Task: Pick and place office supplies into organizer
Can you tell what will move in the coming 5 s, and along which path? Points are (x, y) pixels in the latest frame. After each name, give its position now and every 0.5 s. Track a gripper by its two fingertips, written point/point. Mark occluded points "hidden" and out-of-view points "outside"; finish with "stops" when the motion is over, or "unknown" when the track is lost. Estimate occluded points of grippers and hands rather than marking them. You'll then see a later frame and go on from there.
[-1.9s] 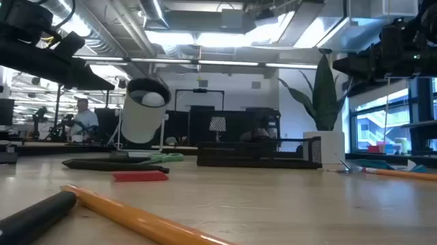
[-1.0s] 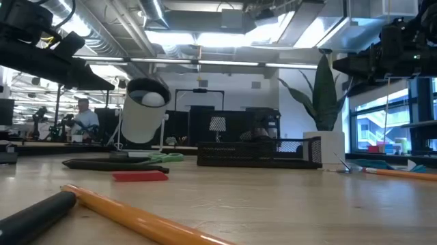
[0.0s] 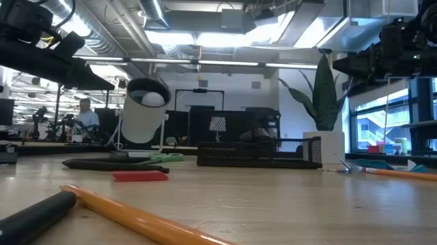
robot's left gripper: (114, 89)/(114, 89) (114, 89)/(114, 89) (114, 89)/(114, 89) (114, 89)/(114, 89) (114, 89)/(114, 89) (114, 89)/(114, 89) (112, 90)/(112, 90) (112, 89)/(112, 89) (116, 80)/(116, 80) (126, 65)/(124, 59) (143, 77)/(141, 76)
robot's right gripper: (335, 64)/(335, 66) (335, 64)/(335, 66) (335, 64)/(335, 66) (335, 64)/(335, 66) (335, 64)/(335, 66) (335, 64)/(335, 66) (335, 64)/(335, 66) (335, 64)/(335, 67) (335, 68)/(335, 71) (335, 70)/(335, 73) (335, 76)/(334, 79)

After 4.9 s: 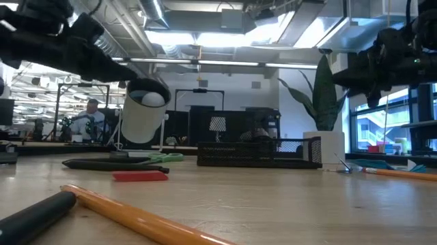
black binder clip: (119, 154) (119, 154) (119, 154) (119, 154) (119, 154) (119, 154) (120, 154) (142, 138) (172, 130) (200, 132) (212, 134)
robot's left gripper: (139, 77)/(137, 76) (161, 65)/(160, 65) (157, 83)/(157, 83) (135, 124)/(132, 128) (124, 146)/(118, 153) (122, 147)/(119, 151) (121, 148)/(120, 150) (134, 138)/(134, 139) (189, 94)/(189, 94) (209, 122)/(209, 122) (208, 125)/(208, 125)
robot's right gripper: (334, 78)/(334, 80) (335, 82)/(334, 84) (336, 118)/(335, 120) (335, 125)/(335, 127) stops

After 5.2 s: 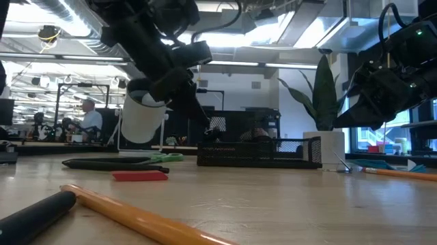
black binder clip: (212, 135) (210, 141) (211, 150) (211, 154) stops
black binder clip: (8, 157) (8, 157) (8, 157) (8, 157) (8, 157) (8, 157) (10, 154) (15, 149) (85, 124) (192, 112) (215, 120)
robot's left gripper: (208, 127)/(208, 127) (205, 133)/(205, 133) (199, 131)/(199, 132) (139, 101)/(138, 99) (41, 131)/(41, 133) (5, 145)/(3, 148) (3, 145)/(3, 147) outside (93, 112)/(93, 112) (200, 95)/(200, 95) (207, 111)/(207, 111)

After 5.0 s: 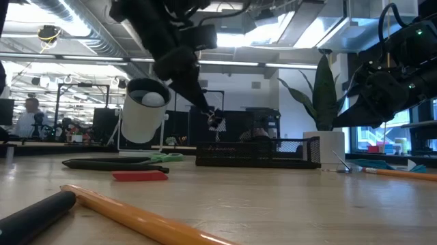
black binder clip: (215, 120) (216, 131) (215, 141) (219, 145) (234, 156) stops
robot's left gripper: (207, 111)/(207, 111) (206, 124)/(206, 124) (206, 135)/(206, 135) (205, 134)/(206, 136) (171, 120)/(171, 121) (147, 135)/(149, 136) (137, 155)/(139, 156) (139, 155)/(142, 156) (139, 159)/(141, 161) (134, 166)/(134, 168) (142, 162)/(141, 164)

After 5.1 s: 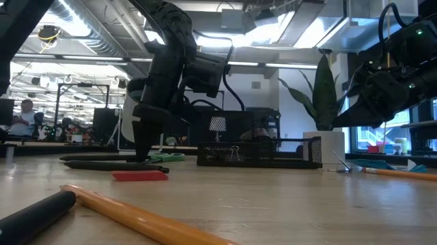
black pen: (105, 159) (105, 159) (105, 159) (106, 159) (107, 159) (107, 159) (109, 152) (139, 112) (227, 46) (234, 86) (229, 114)
robot's left gripper: (142, 162)/(141, 164) (141, 162)/(140, 165) (141, 162)/(141, 164) (140, 162)/(140, 163) (143, 163)/(142, 165) (133, 170)/(133, 171) (146, 153)/(145, 153) (171, 105)/(171, 104) (239, 21)/(239, 21) (247, 64)/(248, 63) (246, 99)/(246, 98)

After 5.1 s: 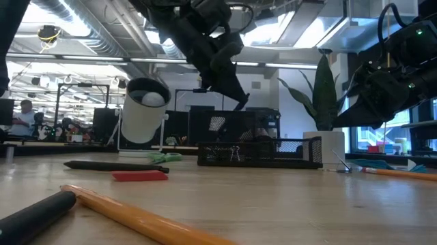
black pen: (228, 119) (226, 124) (226, 131) stops
robot's left gripper: (244, 101)/(245, 100) (239, 105)/(241, 104) (238, 91)/(241, 89) (212, 56)/(213, 53) (207, 59)/(208, 56) (196, 68)/(200, 62) (181, 76)/(189, 72) (178, 77)/(187, 72) (177, 79)/(189, 73) (183, 75)/(194, 70) (168, 78)/(183, 73)

